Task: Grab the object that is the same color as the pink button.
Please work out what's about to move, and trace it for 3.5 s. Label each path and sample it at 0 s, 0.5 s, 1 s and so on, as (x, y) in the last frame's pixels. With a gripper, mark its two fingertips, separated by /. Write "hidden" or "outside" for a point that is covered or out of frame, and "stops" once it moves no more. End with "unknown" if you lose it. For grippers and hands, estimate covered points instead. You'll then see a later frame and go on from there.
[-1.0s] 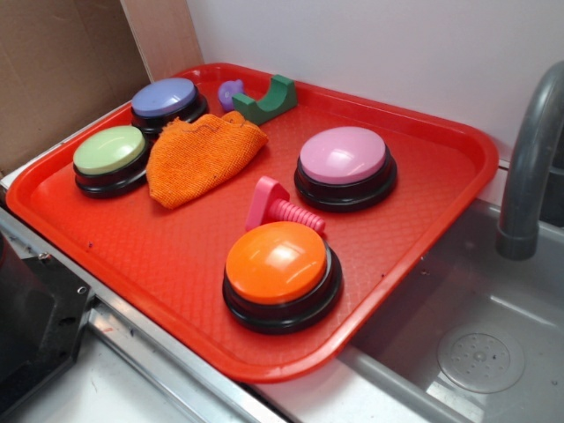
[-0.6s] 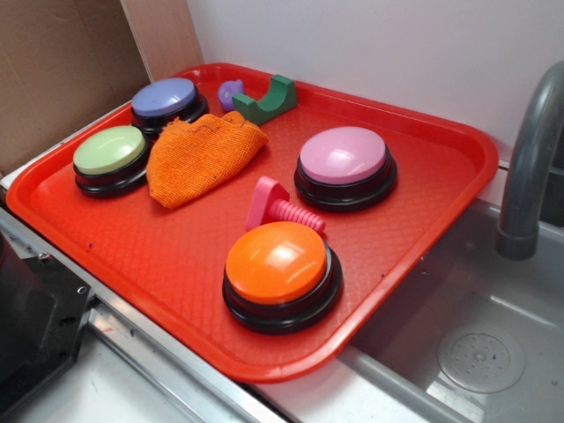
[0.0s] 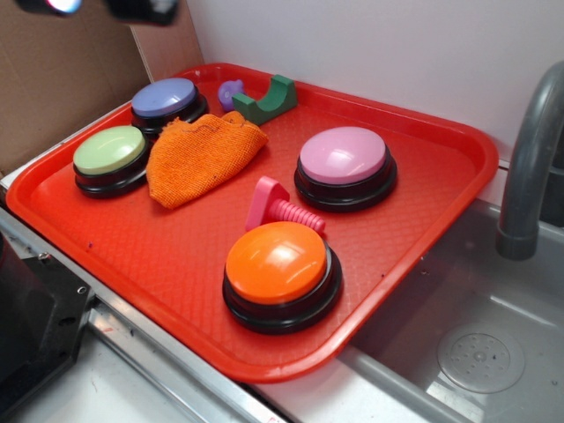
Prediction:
pink toy bolt: (279, 209) (279, 209) (279, 209) (279, 209) (279, 209) (271, 200) (234, 148) (166, 63)
robot's right gripper: (89, 24)/(164, 29) (214, 122)/(288, 128) (236, 179)/(306, 189) (232, 199)/(300, 211) (246, 206)/(307, 216) (262, 208)/(294, 213) (227, 179)/(260, 182) (139, 51)/(173, 50)

